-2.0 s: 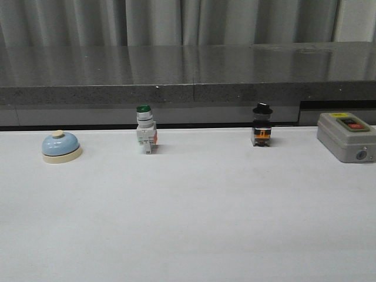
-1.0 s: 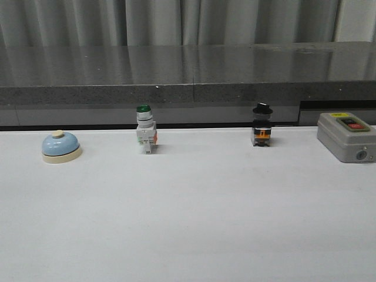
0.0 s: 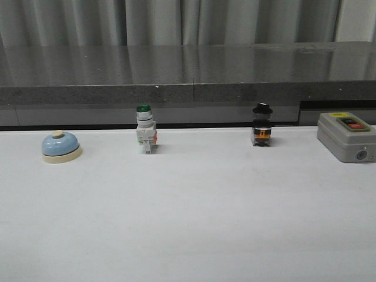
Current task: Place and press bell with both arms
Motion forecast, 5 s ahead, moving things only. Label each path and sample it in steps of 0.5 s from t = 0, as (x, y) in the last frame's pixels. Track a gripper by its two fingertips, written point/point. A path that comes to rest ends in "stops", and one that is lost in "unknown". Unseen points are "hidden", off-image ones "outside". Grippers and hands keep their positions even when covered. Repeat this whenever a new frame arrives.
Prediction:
blue bell with cream base: (61, 147) (61, 147) (61, 147) (61, 147) (61, 147) (61, 147) (61, 147) (58, 147) (54, 129) (60, 73) (111, 63)
robot's left gripper: outside outside outside outside/(28, 60) (30, 98)/(69, 95) (42, 133)/(78, 133) (46, 138)/(81, 138) (47, 153)/(80, 154) (49, 147)/(74, 147) (27, 59)/(55, 58) (114, 56)/(142, 57)

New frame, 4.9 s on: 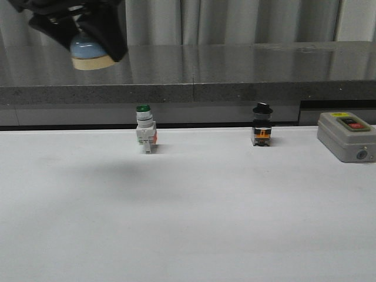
blue bell with cream base: (92, 52) (184, 106) (199, 162) (200, 177) (202, 184) (206, 186) stops
robot's left gripper: (90, 57)/(118, 57) (181, 108)/(210, 114) (197, 163)/(224, 174) (197, 180)/(224, 192) (196, 186)/(223, 199) (192, 185)/(228, 202) (195, 120)/(235, 131) (110, 15)/(150, 11) outside outside outside

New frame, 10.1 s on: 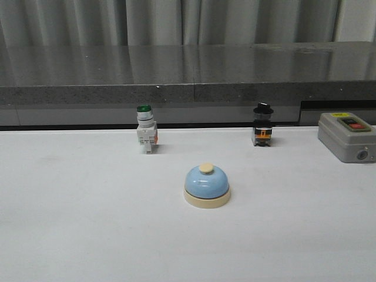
robot's right gripper: outside outside (264, 96)/(264, 96) (230, 127)/(230, 127) (228, 144)/(228, 144) (227, 129)/(227, 129) (281, 25)/(281, 25) outside outside stops

